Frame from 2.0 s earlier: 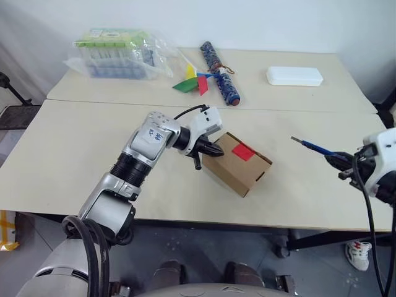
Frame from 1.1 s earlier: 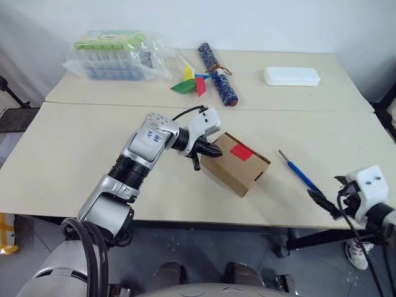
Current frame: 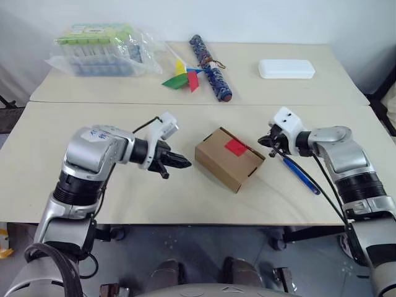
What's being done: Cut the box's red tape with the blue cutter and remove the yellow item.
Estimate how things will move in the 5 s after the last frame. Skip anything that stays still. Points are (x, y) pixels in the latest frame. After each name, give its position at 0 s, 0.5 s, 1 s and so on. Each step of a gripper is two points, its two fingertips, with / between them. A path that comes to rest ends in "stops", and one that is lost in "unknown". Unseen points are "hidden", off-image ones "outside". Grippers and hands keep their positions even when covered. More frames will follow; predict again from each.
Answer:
cardboard box with red tape: (230, 159) (230, 158) (230, 164) (232, 168) (231, 168) (224, 166) stops
left gripper: (191, 165)/(191, 163) (209, 174)/(208, 171) (210, 169)/(209, 167) (211, 167)/(211, 165) (208, 164)/(207, 161) (201, 154)/(200, 151) (205, 135)/(205, 133) (221, 152)/(220, 150) (222, 154)/(222, 152) stops
right gripper: (257, 142)/(259, 140) (254, 152)/(255, 150) (251, 166)/(252, 164) (251, 176)/(251, 173) (250, 170)/(251, 168) (249, 162)/(250, 160) (263, 147)/(268, 141) (248, 152)/(269, 134) (245, 160)/(266, 148) (243, 164)/(265, 155) (247, 172)/(269, 163)

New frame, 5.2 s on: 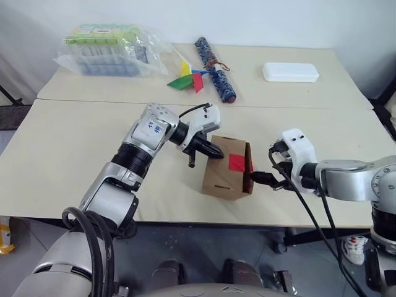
cardboard box with red tape: (227, 168) (231, 170) (231, 170) (230, 170) (227, 170) (226, 170) (227, 168) (230, 164) (231, 160) (227, 152) (226, 152)
left gripper: (224, 158)/(223, 155) (223, 160)/(222, 157) (223, 160)/(222, 157) (221, 160)/(221, 157) (218, 160)/(217, 158) (217, 162)/(216, 159) (218, 163)/(217, 161) (217, 162)/(217, 160) (217, 161)/(216, 158) (206, 160)/(205, 158) (200, 166)/(200, 164)
right gripper: (249, 176)/(272, 166) (252, 194)/(275, 181) (251, 184)/(271, 179) (246, 178)/(251, 176) (239, 177)/(240, 176) (238, 182)/(239, 180) (241, 180)/(243, 178) (247, 170)/(248, 168) (251, 161)/(252, 159) (244, 145)/(246, 143) (241, 145)/(243, 143)

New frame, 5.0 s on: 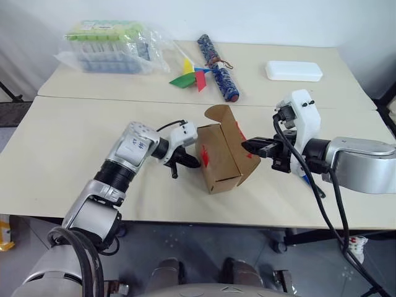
cardboard box with red tape: (226, 152) (224, 152) (224, 152) (227, 153) (233, 156) (231, 163) (226, 171) (229, 170) (233, 170) stops
left gripper: (200, 166)/(200, 164) (196, 135)/(195, 132) (211, 144)/(210, 142) (216, 150)/(215, 148) (206, 153)/(206, 151) (195, 162)/(195, 160) (188, 173)/(188, 171) (188, 173)/(187, 171) (179, 169)/(178, 167) (178, 157)/(178, 154) (191, 168)/(197, 160)
right gripper: (241, 145)/(243, 143) (240, 145)/(242, 143) (239, 144)/(241, 143) (244, 147)/(246, 145) (258, 153)/(260, 151) (263, 164)/(265, 162) (259, 177)/(260, 175) (257, 179)/(259, 177) (270, 170)/(281, 162) (277, 163)/(296, 139) (261, 174)/(277, 145)

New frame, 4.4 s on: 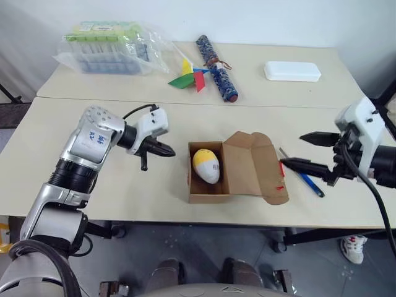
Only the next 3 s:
cardboard box with red tape: (235, 170) (234, 171) (233, 171) (231, 178) stops
yellow and white egg-shaped item: (205, 166) (205, 166) (205, 165) (209, 158) (189, 153) (156, 151) (122, 149)
left gripper: (176, 155)/(174, 153) (189, 166)/(193, 159) (202, 176)/(212, 165) (208, 164)/(216, 154) (191, 156)/(196, 147) (160, 155)/(161, 145) (129, 154)/(125, 143)
right gripper: (280, 161)/(299, 137) (265, 172)/(281, 144) (249, 183)/(262, 150) (253, 182)/(265, 149) (249, 172)/(258, 138) (239, 157)/(244, 125) (230, 143)/(230, 111)

